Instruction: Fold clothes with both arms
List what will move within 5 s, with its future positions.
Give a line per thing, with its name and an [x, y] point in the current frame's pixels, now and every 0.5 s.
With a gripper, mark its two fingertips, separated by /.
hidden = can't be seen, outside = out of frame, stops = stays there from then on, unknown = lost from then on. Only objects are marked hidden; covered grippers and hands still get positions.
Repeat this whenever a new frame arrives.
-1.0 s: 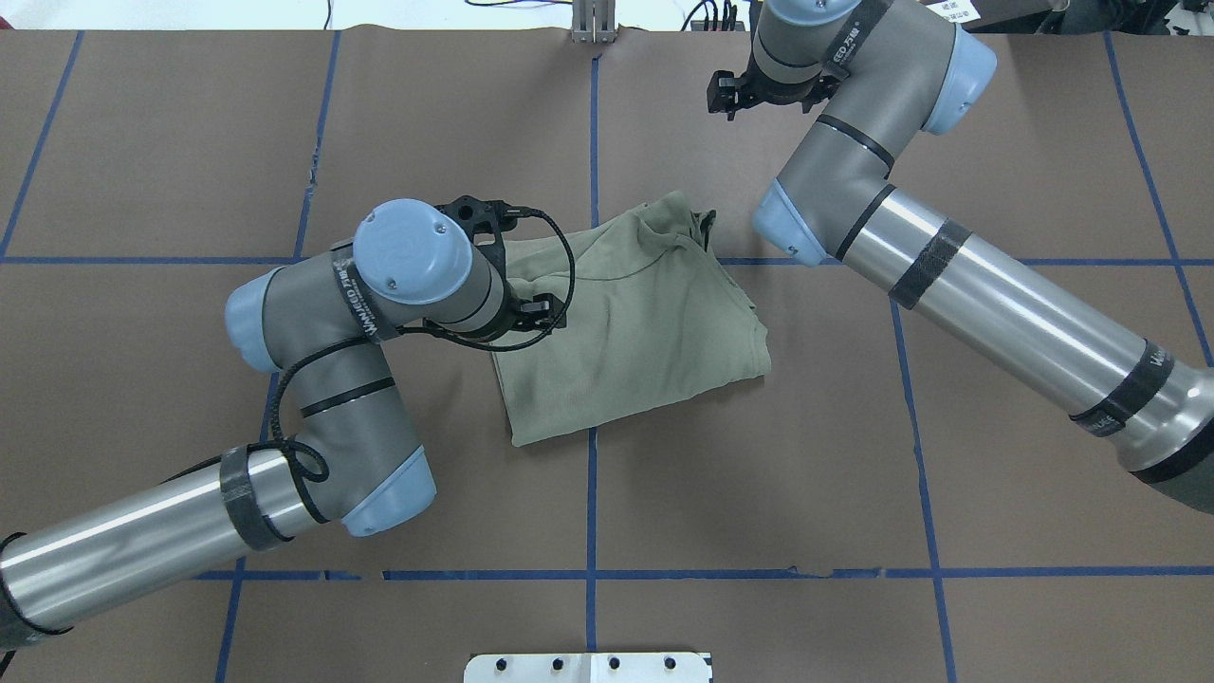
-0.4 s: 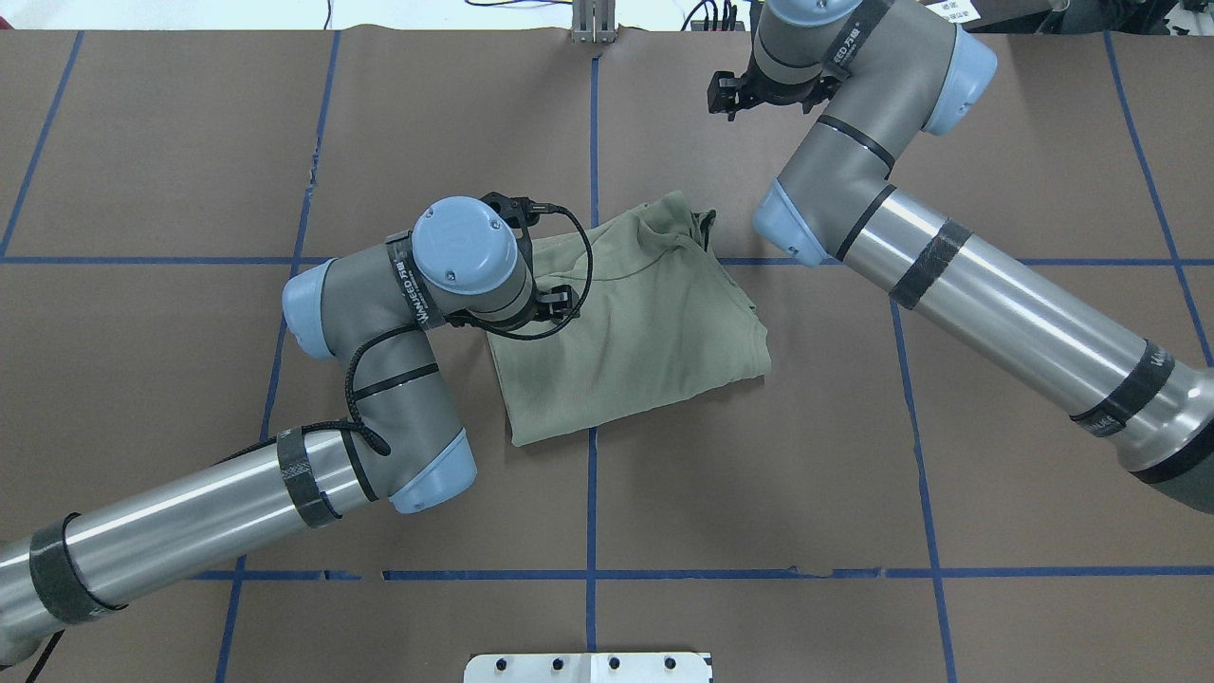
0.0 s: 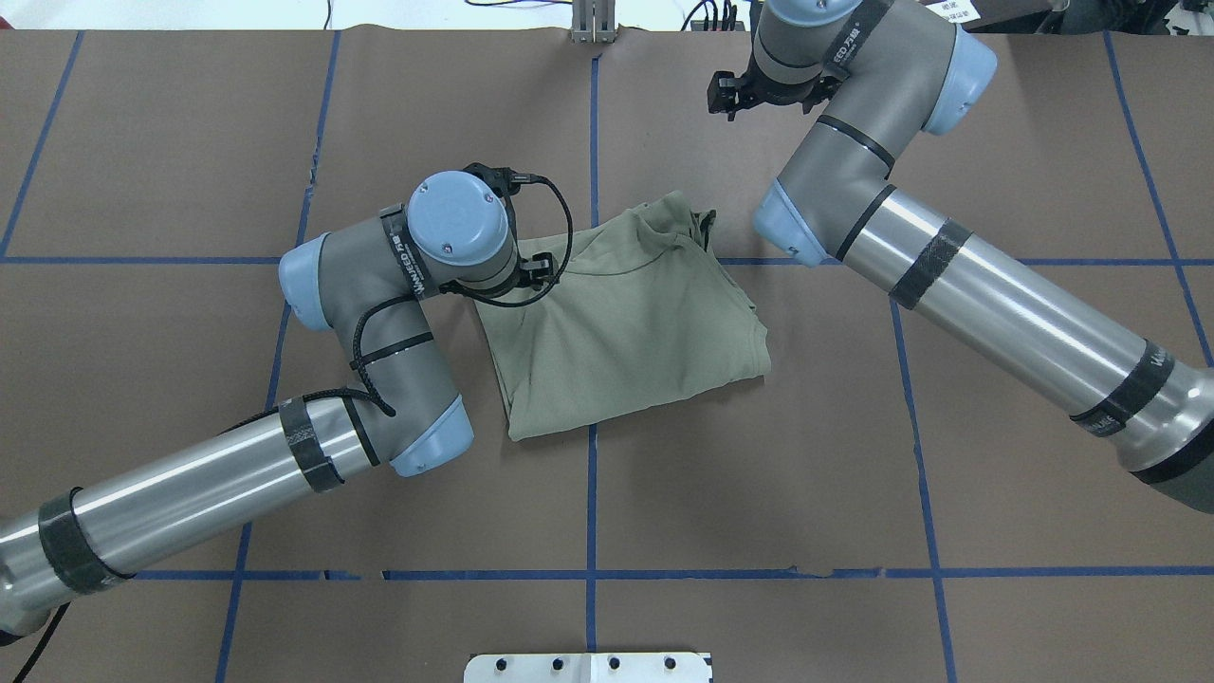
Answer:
robot's left gripper: [470, 286]/[535, 281] [435, 218]/[499, 211] [393, 156]/[462, 156] [231, 108]/[303, 127] outside/[21, 92] outside outside outside outside outside outside
robot's right gripper: [732, 115]/[800, 108] [733, 116]/[801, 110] [747, 121]/[815, 115] [896, 89]/[966, 75] [1141, 124]/[1211, 101] outside outside stops

